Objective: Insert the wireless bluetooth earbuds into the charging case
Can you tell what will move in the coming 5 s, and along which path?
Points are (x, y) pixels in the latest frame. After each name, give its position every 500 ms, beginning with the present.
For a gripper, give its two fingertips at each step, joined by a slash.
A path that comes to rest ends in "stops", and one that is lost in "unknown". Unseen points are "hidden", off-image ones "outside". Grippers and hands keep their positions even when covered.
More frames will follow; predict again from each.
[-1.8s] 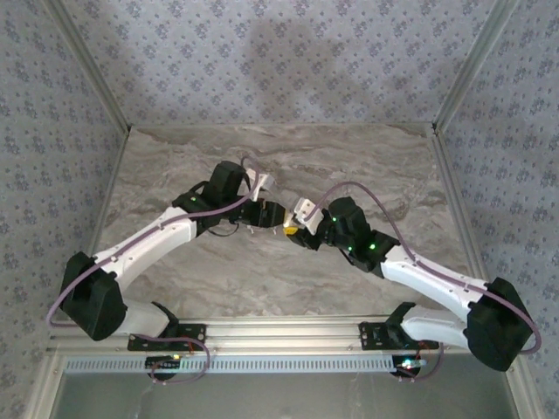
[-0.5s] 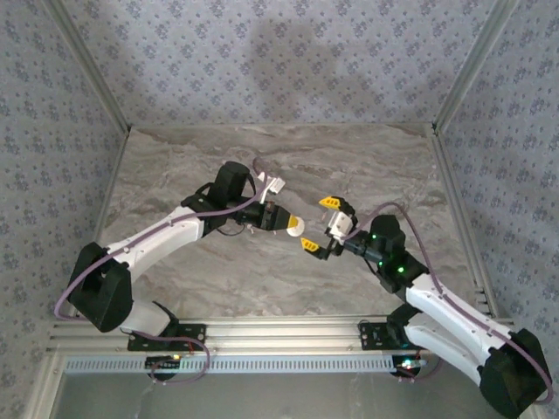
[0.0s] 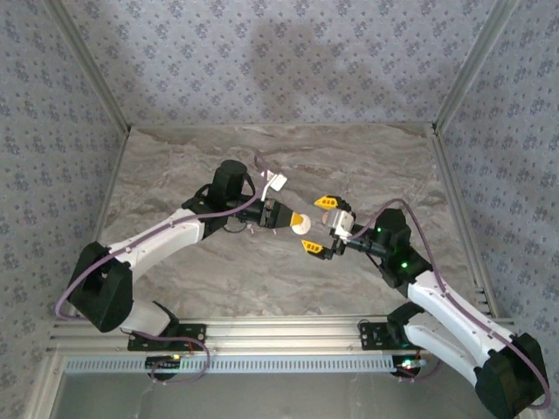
white charging case: (300, 224) (302, 224) (301, 225) (300, 226) (300, 227) (289, 237) (286, 239) (287, 240) (278, 232) (279, 237) (281, 240)
robot's left gripper: (300, 220)/(301, 221) (301, 220)/(302, 221) (300, 224)/(301, 224) (283, 215)/(289, 224) (275, 238)/(275, 258) (281, 227)/(281, 249) (285, 234)/(285, 250) (288, 237)/(288, 245) (277, 230)/(278, 237) (282, 238)/(282, 244) (282, 238)/(282, 245)
robot's right gripper: (303, 239)/(315, 206) (298, 241)/(303, 211) (299, 237)/(300, 220) (301, 241)/(303, 226) (297, 230)/(302, 222) (288, 238)/(293, 235) (284, 243)/(288, 240) (284, 243)/(289, 239) (304, 247)/(307, 230) (294, 247)/(294, 230) (286, 247)/(285, 235)

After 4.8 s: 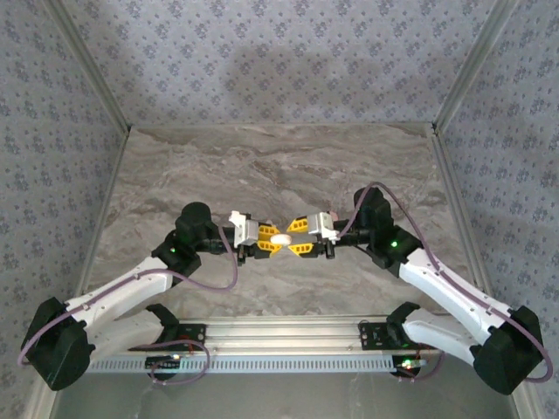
white charging case: (280, 239) (281, 242) (281, 245) (280, 247) (279, 246) (268, 236) (251, 221) (229, 208) (221, 208) stops
robot's left gripper: (282, 238)/(282, 245) (281, 237)/(281, 243) (274, 236)/(275, 253) (276, 244)/(276, 256) (276, 247)/(276, 253) (275, 242)/(276, 248) (264, 233)/(265, 237) (227, 211)/(231, 213) (221, 214)/(225, 215) stops
robot's right gripper: (289, 247)/(288, 233) (285, 243)/(284, 237) (289, 241)/(289, 236) (284, 250)/(283, 245) (283, 253)/(281, 241) (288, 231)/(289, 219) (288, 221)/(292, 210) (280, 206)/(289, 202) (273, 222)/(283, 219) (270, 227)/(279, 224) (273, 228)/(278, 227)

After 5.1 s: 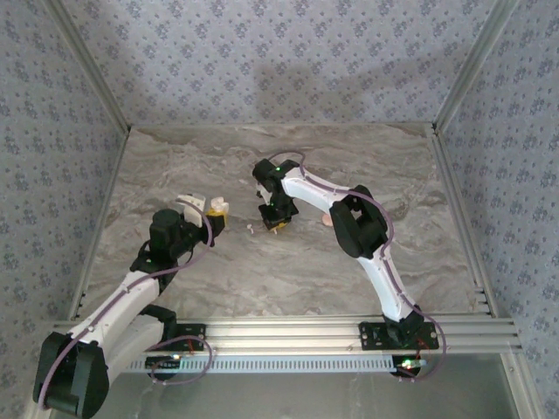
white charging case: (219, 206) (245, 212) (270, 217) (280, 207) (280, 207) (279, 206) (279, 207) (278, 205) (259, 202) (214, 205) (204, 206)
white earbud: (274, 230) hidden hidden hidden hidden hidden hidden hidden (262, 202) (216, 203) (206, 204)
robot's left gripper: (220, 211)/(224, 213) (231, 214)/(235, 216) (268, 221)/(271, 225) (281, 212)/(284, 216) (281, 211)/(284, 215) (281, 210)/(283, 215) (280, 211)/(283, 215) (279, 210)/(282, 214) (257, 202)/(260, 206) (208, 207)/(212, 208) (204, 211)/(208, 212)
robot's right gripper: (273, 228)/(278, 227) (280, 220)/(285, 219) (293, 199)/(297, 199) (288, 200)/(293, 199) (288, 201)/(292, 201) (285, 202)/(290, 201) (281, 206)/(289, 204) (281, 199)/(295, 196) (280, 193)/(293, 192) (258, 209)/(271, 207) (248, 222)/(259, 219)

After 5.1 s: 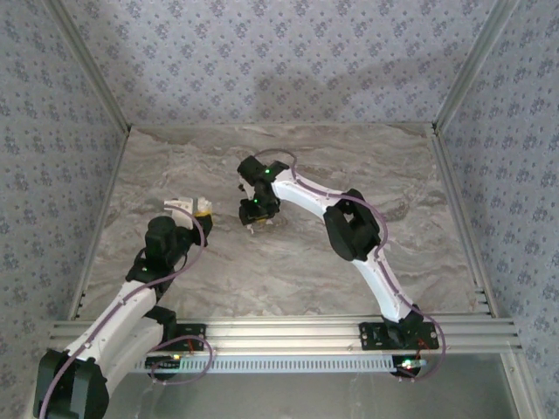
white charging case: (204, 206) (204, 206) (204, 206) (206, 207) (221, 211) (233, 209) stops
white earbud: (205, 204) (205, 204) (205, 204) (207, 205) (223, 209) (235, 208) stops
white earbud: (251, 229) (251, 229) (251, 229) (255, 230) (277, 231) (299, 253) (302, 256) stops
robot's left gripper: (204, 211)/(208, 212) (204, 211)/(208, 212) (204, 211)/(208, 212) (205, 212)/(210, 213) (224, 219)/(228, 221) (233, 215)/(237, 217) stops
robot's right gripper: (247, 223)/(257, 221) (246, 227)/(254, 225) (247, 227)/(253, 226) (251, 227)/(255, 226) (275, 225)/(280, 225) (296, 250)/(301, 249) (295, 244)/(305, 243) (297, 250)/(308, 247) (298, 253)/(307, 251) stops

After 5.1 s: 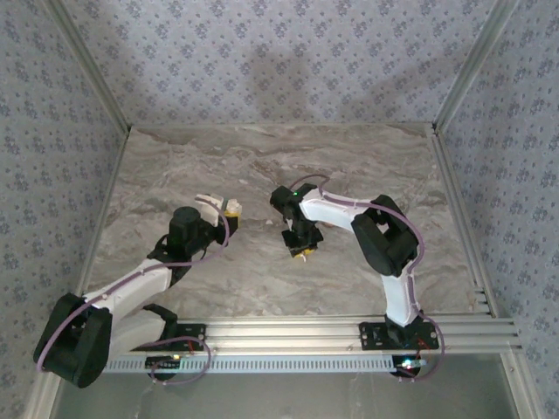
white charging case: (233, 207) (233, 207) (233, 207) (232, 206) (224, 210) (221, 217) (229, 222) (240, 226) (248, 230) stops
white earbud: (235, 205) (235, 205) (235, 205) (234, 204) (225, 208) (222, 215) (231, 220) (242, 224) (249, 228) (249, 229) hidden
robot's left gripper: (233, 213)/(237, 215) (233, 213)/(237, 215) (233, 213)/(237, 215) (233, 211)/(237, 213) (225, 215)/(229, 217) (220, 223)/(224, 224) (229, 227)/(233, 229) (240, 230)/(243, 233) (249, 234)/(251, 238) stops
robot's right gripper: (299, 255)/(306, 253) (299, 256)/(305, 255) (295, 248)/(300, 247) (291, 240)/(296, 239) (291, 238)/(295, 237) (281, 227)/(286, 226) (278, 219)/(282, 218) (271, 215)/(274, 213) (253, 226)/(255, 222) (249, 231)/(251, 227) (247, 233)/(249, 229)

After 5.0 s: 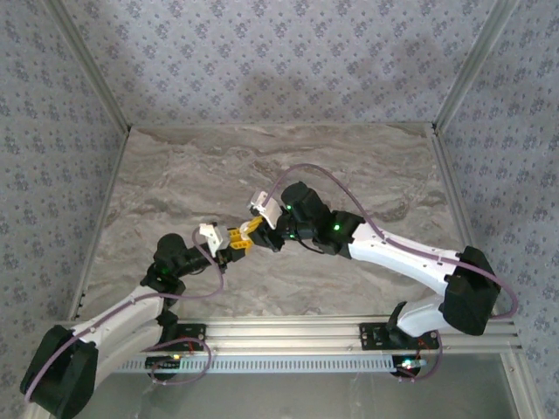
white charging case: (246, 230) (245, 229) (243, 229) (242, 229) (246, 232) (250, 235) (252, 238) (253, 239) (253, 239) (252, 239) (258, 240)
white earbud: hidden hidden hidden (239, 227) hidden hidden hidden (318, 267) (318, 268) (318, 268) hidden
robot's right gripper: (247, 233)/(249, 229) (245, 233)/(246, 229) (242, 228)/(244, 224) (240, 226)/(242, 222) (245, 225)/(247, 222) (286, 225)/(289, 223) (313, 261)/(317, 261) (314, 265)/(323, 264) (315, 261)/(326, 259) (316, 266)/(326, 265) (317, 266)/(323, 265)

